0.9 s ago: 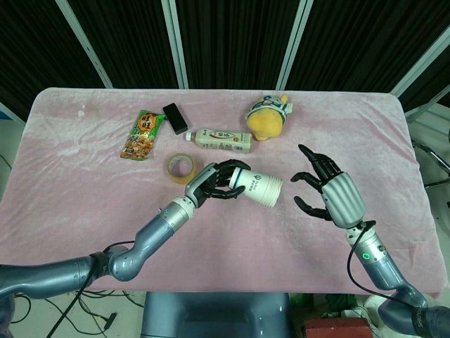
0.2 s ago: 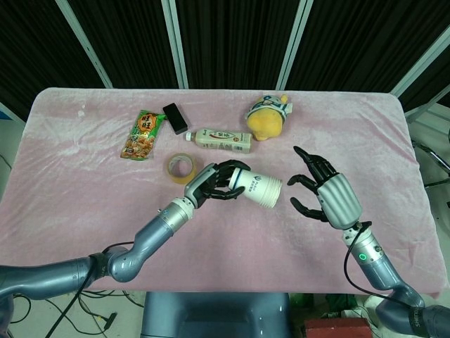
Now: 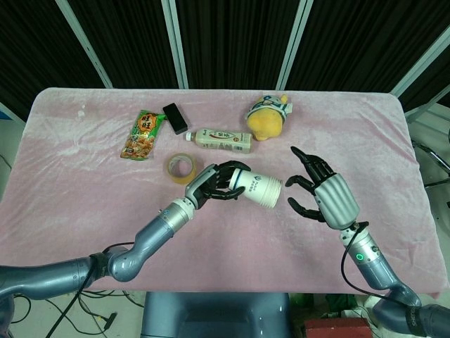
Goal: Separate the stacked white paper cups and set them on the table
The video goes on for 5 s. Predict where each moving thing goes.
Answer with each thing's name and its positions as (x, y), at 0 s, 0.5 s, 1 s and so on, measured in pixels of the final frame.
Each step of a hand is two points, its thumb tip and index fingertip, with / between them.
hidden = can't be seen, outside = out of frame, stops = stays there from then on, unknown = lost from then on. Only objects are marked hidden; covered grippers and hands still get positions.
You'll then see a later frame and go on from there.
single white paper cup: (251, 185) (256, 189) (258, 190) (257, 188) (243, 182) (215, 179) (184, 197) (176, 207) stops
stack of white paper cups: (259, 188) (263, 192) (265, 194) (268, 194) (280, 199) (299, 204) (305, 223) (305, 230) (302, 230) (301, 222) (301, 217)
left robot hand: (244, 188)/(250, 170) (249, 191)/(255, 173) (252, 192)/(258, 174) (250, 189)/(256, 171) (237, 184)/(242, 165) (210, 183)/(216, 163) (182, 202)/(191, 183) (174, 212)/(184, 191) (171, 214)/(186, 180) (169, 212)/(185, 175) (156, 206)/(171, 164)
right robot hand: (288, 199)/(285, 185) (284, 200)/(282, 189) (285, 201)/(283, 195) (287, 203)/(285, 198) (297, 201)/(295, 195) (312, 201)/(311, 196) (312, 217)/(310, 212) (308, 222)/(307, 218) (302, 223)/(300, 218) (303, 220)/(292, 197) (329, 201)/(325, 163)

